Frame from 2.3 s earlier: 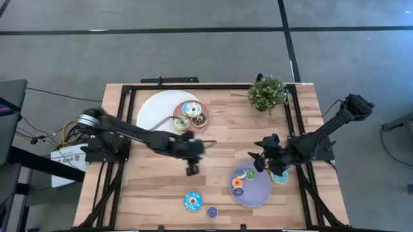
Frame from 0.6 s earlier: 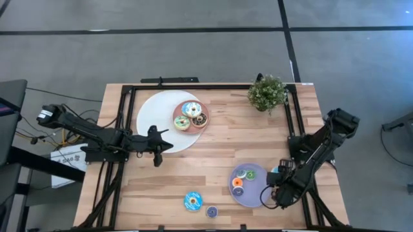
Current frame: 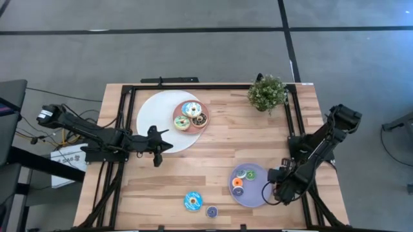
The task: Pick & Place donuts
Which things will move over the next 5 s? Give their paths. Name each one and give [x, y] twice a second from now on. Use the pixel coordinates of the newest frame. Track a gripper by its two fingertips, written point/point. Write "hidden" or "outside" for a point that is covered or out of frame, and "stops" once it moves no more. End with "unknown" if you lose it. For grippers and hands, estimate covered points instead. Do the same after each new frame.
light blue frosted donut: [278, 175] [275, 170] [272, 165] [238, 148] [205, 130] [178, 116] [180, 115] stops
robot's right gripper: [278, 185]/[279, 178] [280, 182]/[281, 178] [271, 171]/[272, 168] [220, 135]/[221, 132] [181, 123]/[181, 120] [177, 121]/[178, 119] [180, 118]/[181, 116] [181, 119]/[183, 115] [180, 121]/[183, 114] [181, 120]/[185, 113] [191, 128]/[193, 121]

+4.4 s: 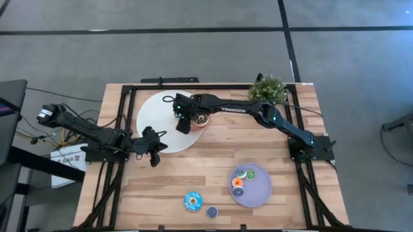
robot's left gripper: [168, 147]/[168, 147] [168, 147]/[168, 147] [168, 148]/[168, 148] [176, 151]/[176, 151] [193, 164]/[193, 164] [203, 168]/[204, 174] [207, 171]/[207, 182] [216, 189]/[214, 200] [216, 201]/[213, 211] [216, 205]/[214, 215] [216, 209]/[215, 210]
robot's right gripper: [182, 121]/[185, 114] [189, 125]/[192, 118] [203, 143]/[204, 138] [239, 153]/[241, 149] [253, 157]/[255, 153] [255, 162]/[256, 158] stops

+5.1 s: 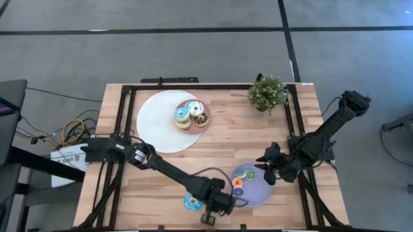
small purple donut: [215, 213] [248, 192] [248, 188] stops
robot's left gripper: [218, 206]/[218, 206] [251, 192]/[251, 192] [250, 184]/[250, 186] [245, 175]/[245, 181] [207, 149]/[207, 149] [177, 142]/[177, 142] [177, 135]/[177, 135] [179, 136]/[179, 136] [190, 140]/[190, 140] [196, 153]/[196, 153] [197, 179]/[197, 181]
robot's right gripper: [255, 165]/[256, 161] [255, 165]/[256, 161] [255, 165]/[257, 160] [255, 165]/[256, 160] [255, 165]/[256, 160] [248, 152]/[248, 149] [246, 141]/[246, 141] [252, 133]/[252, 133] [256, 137]/[256, 137] stops

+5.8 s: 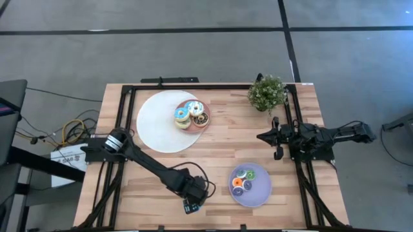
blue donut with white drizzle: [193, 201] [192, 202] [185, 171] [192, 121] [192, 121] [193, 121] [193, 120] [194, 119] [194, 120] stops
robot's left gripper: [190, 190]/[192, 199] [190, 192]/[191, 197] [184, 164]/[184, 164] [189, 121]/[189, 121] [190, 118]/[190, 119] [190, 117]/[191, 118] [189, 114]/[191, 118] [189, 111]/[192, 115] [189, 112]/[191, 116] [191, 115]/[193, 120] [189, 111]/[193, 118]

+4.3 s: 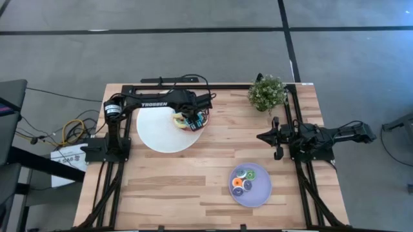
robot's left gripper: [190, 113]/[192, 117] [190, 113]/[194, 120] [191, 111]/[195, 118] [186, 110]/[189, 117] [180, 135]/[180, 136] [173, 143]/[173, 143] [182, 143]/[183, 143] [181, 136]/[181, 136] [167, 134]/[167, 134] [161, 132]/[161, 132] [161, 132]/[161, 132]

